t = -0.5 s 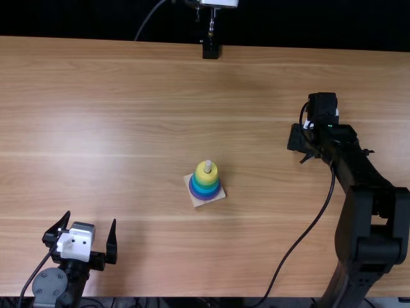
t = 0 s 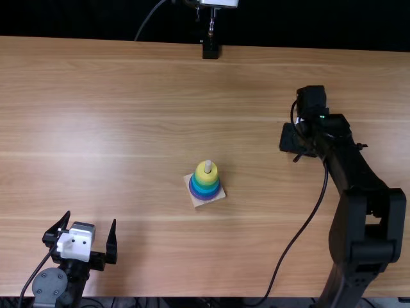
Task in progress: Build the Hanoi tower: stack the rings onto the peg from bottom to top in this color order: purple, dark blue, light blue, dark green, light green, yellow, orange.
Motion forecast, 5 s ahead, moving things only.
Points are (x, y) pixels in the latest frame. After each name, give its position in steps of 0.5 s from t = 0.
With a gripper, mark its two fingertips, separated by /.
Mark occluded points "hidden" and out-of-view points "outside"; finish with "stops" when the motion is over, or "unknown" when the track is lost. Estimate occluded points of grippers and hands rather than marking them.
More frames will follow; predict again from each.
robot's right gripper: (285, 141)/(301, 143) (262, 147)/(281, 147) (212, 156)/(231, 151) (203, 162)/(223, 156) (200, 164)/(219, 158) (199, 164)/(218, 157) (198, 164)/(217, 158) (197, 166)/(215, 160) (190, 168)/(221, 158) (224, 118)/(267, 112) (338, 113)/(392, 120)

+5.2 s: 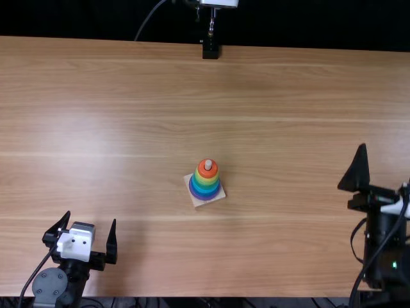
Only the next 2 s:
robot's right gripper: (362, 144)/outside (327, 193)/(377, 194) (312, 208)/(357, 209) (309, 210)/(352, 214) (307, 212)/(349, 215)

